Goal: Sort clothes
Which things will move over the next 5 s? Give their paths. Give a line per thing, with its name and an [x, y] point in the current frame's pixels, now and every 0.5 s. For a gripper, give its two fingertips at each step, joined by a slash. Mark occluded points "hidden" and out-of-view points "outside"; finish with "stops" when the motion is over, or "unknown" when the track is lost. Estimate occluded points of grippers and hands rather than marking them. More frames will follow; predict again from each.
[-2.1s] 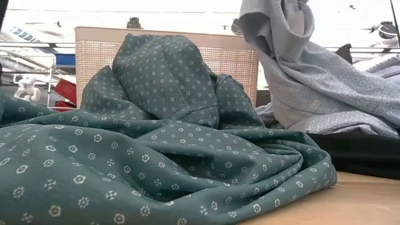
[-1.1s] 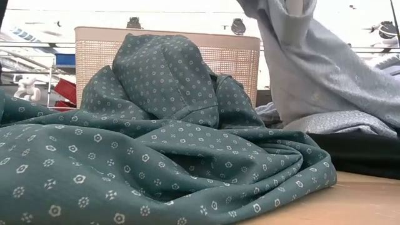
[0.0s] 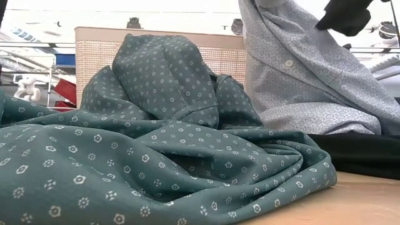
light blue patterned shirt: [311, 75] [314, 67] [317, 58] [312, 52] [294, 50] [276, 48] [253, 53] [226, 63] [199, 73] [194, 77] [183, 91]
robot's right gripper: [321, 19]/[314, 32] [276, 53]/[276, 57] outside outside outside outside outside outside [353, 50]/[353, 50] [370, 61]/[368, 71] [382, 77]/[388, 88]

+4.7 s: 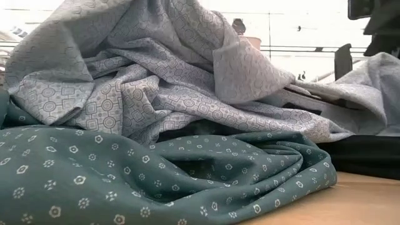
light blue patterned shirt: [194, 78] [176, 99] [162, 116] [169, 117] [202, 124] [231, 126] [253, 122] [251, 119] stops
robot's right gripper: [364, 41]/[364, 59] [373, 101]/[383, 111] [330, 126]/[344, 138] [316, 148]/[321, 152] [362, 88]/[362, 88] outside outside outside outside [329, 2]/[331, 19] [310, 39]/[295, 62]

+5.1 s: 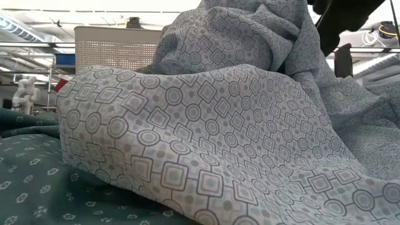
light blue patterned shirt: [250, 119] [251, 119] [253, 125] [269, 89] [284, 53] [222, 6] [234, 9] [230, 14] [197, 11] [168, 17] [164, 66]
robot's right gripper: [308, 52]/[293, 72] [290, 98]/[278, 103] [293, 176]/[283, 168] [297, 114]/[297, 115] outside outside outside outside outside outside [172, 38]/[177, 46]

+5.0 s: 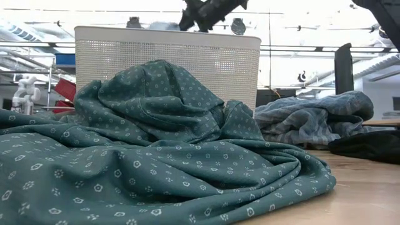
light blue patterned shirt: [164, 66] [166, 94] stops
robot's right gripper: [172, 38]/[177, 46] [186, 27]/[194, 40] [190, 17]/[196, 30] [190, 19]/[196, 31] [190, 17]/[196, 30] [189, 17]/[195, 30] [200, 1]/[206, 16] outside [286, 9]/[290, 28] [320, 47]/[329, 53] [339, 98]/[347, 98]

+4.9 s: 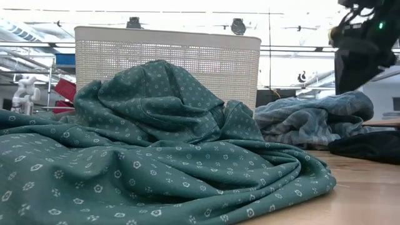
blue plaid shirt: [314, 121] [314, 121] [312, 123] [305, 111] [309, 83] [313, 77] [308, 77] [310, 75] [314, 73] stops
robot's left gripper: outside outside outside outside outside outside outside outside outside [307, 16]/outside [295, 36]/outside
robot's right gripper: [338, 92]/[345, 92] [328, 91]/[339, 92] [317, 116]/[329, 118] [302, 79]/[302, 79] outside outside outside outside outside outside outside

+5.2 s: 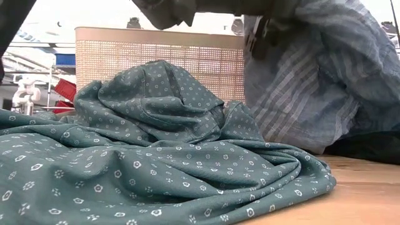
blue plaid shirt: [316, 72] [317, 70] [319, 53] [286, 53] [253, 41] [288, 59] [284, 69] [188, 100] [188, 100] [190, 107] [191, 111]
beige laundry basket: [167, 86] [167, 86] [167, 86] [164, 86] [156, 83] [156, 83] [156, 83] hidden hidden hidden hidden
robot's left gripper: [309, 12]/outside outside outside outside outside outside outside outside outside outside [178, 9]/[178, 9]
robot's right gripper: outside outside outside outside outside outside outside outside outside outside [308, 71]/[308, 72]

